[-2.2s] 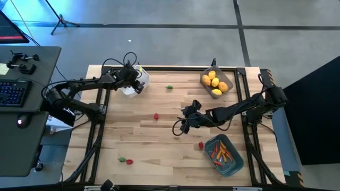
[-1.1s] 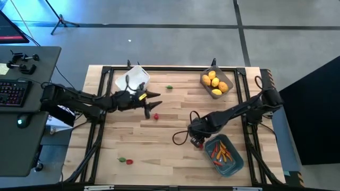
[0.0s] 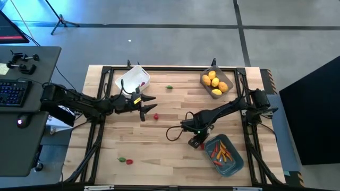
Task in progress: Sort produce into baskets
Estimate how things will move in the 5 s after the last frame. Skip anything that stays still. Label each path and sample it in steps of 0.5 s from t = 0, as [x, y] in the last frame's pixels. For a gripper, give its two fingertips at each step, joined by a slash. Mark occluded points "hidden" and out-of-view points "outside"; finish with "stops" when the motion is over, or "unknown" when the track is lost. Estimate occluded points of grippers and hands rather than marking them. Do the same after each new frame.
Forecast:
robot's left gripper: [156, 99]/[157, 104] [154, 100]/[155, 106] [154, 103]/[155, 109] [154, 102]/[155, 108] [154, 102]/[155, 108] [154, 103]/[155, 109] [157, 114]/[156, 119] [159, 117]/[158, 123] [158, 123]/[156, 129] [158, 123]/[155, 130] [157, 124]/[157, 126]
robot's right gripper: [200, 144]/[202, 142] [194, 142]/[194, 142] [199, 150]/[199, 142] [202, 153]/[200, 143] [202, 151]/[201, 144] [189, 141]/[188, 138] [167, 124]/[166, 121] [158, 123]/[158, 121] [156, 126]/[156, 123] [155, 125]/[155, 122] [154, 127]/[153, 123]

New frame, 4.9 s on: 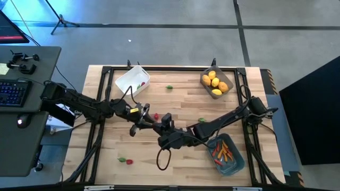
red pepper: hidden [158, 111] [142, 83] hidden hidden [137, 80] stops
robot's left gripper: [157, 125]/[156, 127] [159, 111]/[159, 112] [141, 82]/[141, 82] [137, 80]/[138, 81] [136, 81]/[139, 85] [140, 114]/[140, 115] [124, 141]/[124, 141] [119, 154]/[117, 161] [121, 156]/[120, 161] [125, 134]/[125, 134] [130, 87]/[130, 87]
robot's right gripper: [153, 127]/[153, 124] [156, 121]/[158, 113] [163, 116]/[164, 114] [162, 116]/[162, 115] [162, 117]/[162, 116] [153, 125]/[153, 125] stops

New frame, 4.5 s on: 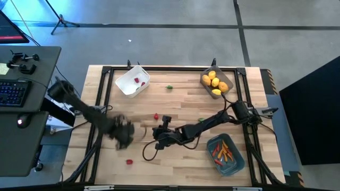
red pepper: [156, 116] [156, 116] [156, 116] [156, 116] [156, 116] [156, 116] [156, 117] [147, 97] [138, 81] stops
robot's left gripper: [125, 134]/[125, 134] [130, 87]/[130, 87] [130, 84]/[130, 84] [136, 79]/[140, 83] [141, 82]/[144, 86] [141, 89]/[143, 94] [142, 90]/[143, 96] [140, 87]/[141, 93] [132, 82]/[133, 87] stops
robot's right gripper: [153, 128]/[153, 128] [153, 127]/[153, 127] [152, 126]/[152, 126] [156, 124]/[156, 124] [156, 120]/[156, 120] [154, 119]/[159, 113] [154, 118]/[156, 115] [146, 98]/[146, 97] [137, 81]/[138, 80] [138, 82]/[140, 80] [139, 76]/[141, 74]

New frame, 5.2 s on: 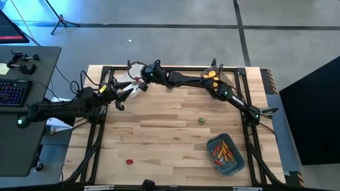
green pepper: [169, 87] hidden hidden [169, 87] [169, 87] hidden hidden hidden hidden hidden [151, 79]
robot's right gripper: [141, 75]/[141, 74] [149, 87]/[149, 87] [168, 88]/[168, 88] [169, 90]/[172, 86] [170, 89]/[172, 86] [171, 89]/[172, 88] [175, 91]/[175, 91] [172, 84]/[177, 80] [172, 83]/[177, 80] [172, 83]/[173, 82] [147, 83]/[147, 83]

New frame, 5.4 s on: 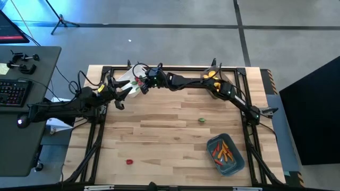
robot's left gripper: [130, 82]/[132, 87] [130, 82]/[132, 87] [130, 82]/[132, 87] [131, 83]/[132, 86] [136, 94]/[136, 94] [142, 118]/[142, 118] [134, 143]/[134, 143] [130, 158]/[128, 163] [132, 156]/[130, 164] [129, 157]/[129, 159] [141, 128]/[141, 129]
robot's right gripper: [142, 80]/[142, 80] [142, 81]/[144, 80] [144, 86]/[146, 84] [147, 90]/[147, 90] [163, 97]/[163, 97] [168, 105]/[168, 105] stops

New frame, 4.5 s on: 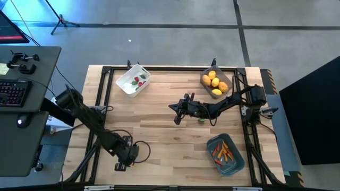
robot's left gripper: [129, 157]/[129, 159] [141, 128]/[141, 129] [138, 89]/[138, 90] [135, 81]/[135, 82] [139, 77]/[141, 81] [140, 76]/[143, 80] [142, 88]/[144, 93] [139, 93]/[140, 98] [138, 96]/[138, 101] [136, 95]/[137, 100] [135, 95]/[136, 100]
robot's right gripper: [169, 106]/[169, 106] [169, 106]/[169, 106] [169, 106]/[169, 106] [169, 107]/[169, 107] [169, 107]/[169, 107] [169, 107]/[169, 107] [178, 119]/[179, 115] [197, 120]/[198, 115] [202, 122]/[202, 117] stops

